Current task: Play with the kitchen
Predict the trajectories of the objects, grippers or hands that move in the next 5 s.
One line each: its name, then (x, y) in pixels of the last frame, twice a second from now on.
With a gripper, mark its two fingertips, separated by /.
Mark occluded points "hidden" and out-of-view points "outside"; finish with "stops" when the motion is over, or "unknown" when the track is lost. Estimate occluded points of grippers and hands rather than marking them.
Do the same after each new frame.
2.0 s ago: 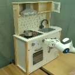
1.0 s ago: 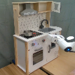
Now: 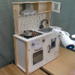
gripper: (55, 28)/(61, 30) (58, 25)/(64, 27) (61, 21)/(66, 25) (64, 18)/(68, 23) (66, 15)/(68, 20) (68, 11)/(69, 18) (71, 8)/(70, 16) (73, 7)/(71, 14) (74, 5)/(72, 12) (73, 7)/(72, 10) (70, 9)/(70, 9)

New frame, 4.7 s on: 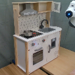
white toy microwave door: (56, 7) (56, 7) (56, 7) (55, 7) (53, 7) (51, 7) (49, 7) (47, 7) (46, 7) (45, 7) (45, 7)
gripper: (72, 8)/(72, 8) (69, 9)/(69, 9) (65, 10)/(65, 10) (61, 9)/(61, 9) (57, 10)/(57, 10) (53, 10)/(53, 10) (50, 9)/(50, 9) (47, 9)/(47, 9) (44, 9)/(44, 9) (43, 8)/(43, 8) (43, 7)/(43, 7)

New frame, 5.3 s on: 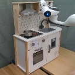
gripper: (43, 6)/(44, 6) (43, 2)/(45, 9) (43, 2)/(45, 8) (42, 5)/(45, 11) (41, 8)/(44, 13) (38, 14)/(41, 18) (33, 23)/(37, 26) (31, 30)/(35, 33) (33, 35)/(36, 37) (33, 39)/(37, 41) (33, 42)/(36, 44)

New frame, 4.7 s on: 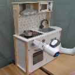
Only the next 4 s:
gripper: (33, 40)/(37, 42) (32, 43)/(36, 45) (31, 44)/(35, 45) (32, 44)/(34, 45) (33, 44)/(33, 44) stops

